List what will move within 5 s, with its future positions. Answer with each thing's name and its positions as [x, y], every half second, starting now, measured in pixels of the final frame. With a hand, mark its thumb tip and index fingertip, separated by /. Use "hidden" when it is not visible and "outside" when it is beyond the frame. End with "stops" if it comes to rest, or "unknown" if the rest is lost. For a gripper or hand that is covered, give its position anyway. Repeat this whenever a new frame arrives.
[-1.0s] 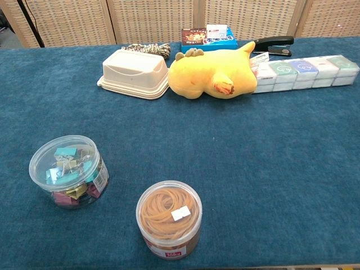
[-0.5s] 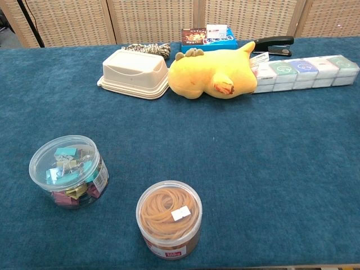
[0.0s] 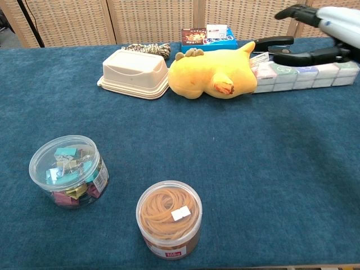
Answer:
yellow plush dinosaur: [213, 73] [213, 73] [213, 73] [213, 73] [218, 73] [222, 67] [214, 72] [213, 73] [217, 73] [227, 67] [213, 72]
five-fingered robot hand: [274, 59]/[276, 17] [177, 47]/[194, 16] [143, 39]/[166, 15] [138, 48]/[162, 32] [172, 50]/[192, 37] [192, 34]/[212, 24] [158, 34]/[179, 20] [138, 51]/[161, 33] [160, 58]/[181, 42] [200, 46]/[219, 34] [190, 39]/[208, 28]

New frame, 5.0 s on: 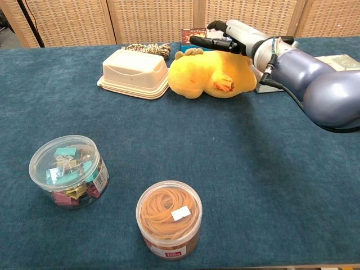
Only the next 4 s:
yellow plush dinosaur: [213, 72] [213, 73] [216, 73] [221, 71] [234, 66] [233, 65] [220, 70] [214, 73] [214, 73]
five-fingered robot hand: [190, 39]/[208, 28] [133, 47]/[155, 29] [141, 52]/[162, 34] [176, 46]/[196, 35] [213, 37]/[234, 32] [211, 35]/[230, 29] [197, 27]/[215, 16] [247, 25]/[267, 3] outside

